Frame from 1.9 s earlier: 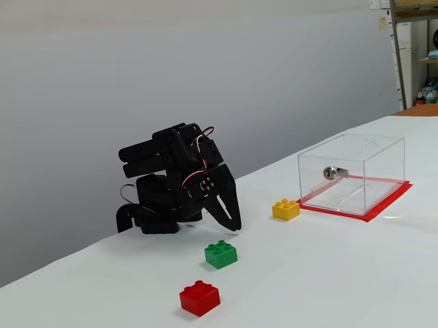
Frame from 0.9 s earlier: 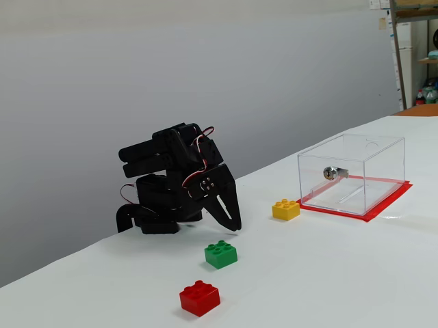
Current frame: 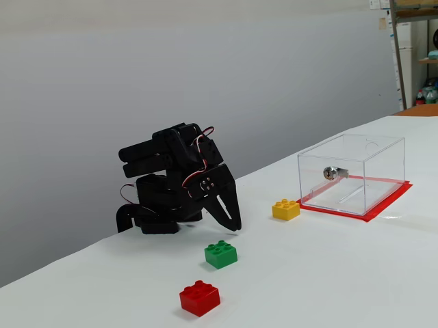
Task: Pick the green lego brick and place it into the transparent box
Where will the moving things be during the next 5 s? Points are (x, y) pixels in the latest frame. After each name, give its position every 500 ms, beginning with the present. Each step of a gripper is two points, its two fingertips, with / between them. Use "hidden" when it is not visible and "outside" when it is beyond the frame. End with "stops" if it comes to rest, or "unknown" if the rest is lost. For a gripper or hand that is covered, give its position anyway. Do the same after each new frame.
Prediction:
gripper: (238, 229)/(238, 229) (238, 229)/(238, 229) (238, 229)/(238, 229) (238, 229)/(238, 229) (242, 200)/(242, 200) (223, 201)/(223, 201) (221, 219)/(221, 219) (228, 228)/(199, 238) (238, 232)/(202, 246) (236, 251)/(199, 264) (236, 256)/(217, 263)

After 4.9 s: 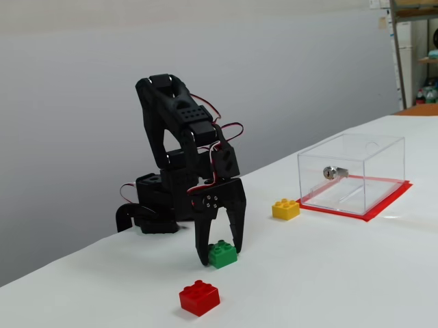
green lego brick: (221, 254) (229, 251) (233, 203) (245, 153) (270, 119) (294, 112) (317, 113) (337, 119) (344, 122) (365, 158) (381, 182)
gripper: (236, 256)/(208, 266) (238, 254)/(221, 260) (244, 213)/(226, 219) (253, 164)/(237, 170) (285, 124)/(277, 129) (303, 110)/(303, 114) (316, 120)/(321, 123) (330, 125)/(337, 128) (335, 124)/(342, 127) (335, 123)/(349, 130) (335, 124)/(347, 130)

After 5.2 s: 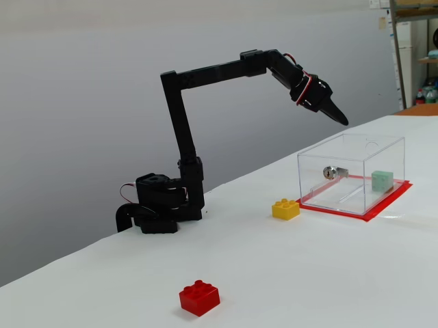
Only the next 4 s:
gripper: (335, 124)/(339, 126) (325, 122)/(325, 122) (302, 132)/(302, 132) (272, 156)/(272, 156) (256, 171)/(256, 171) (256, 202)/(256, 202) (253, 223)/(253, 223) (240, 228)/(240, 228) (240, 228)/(240, 228)

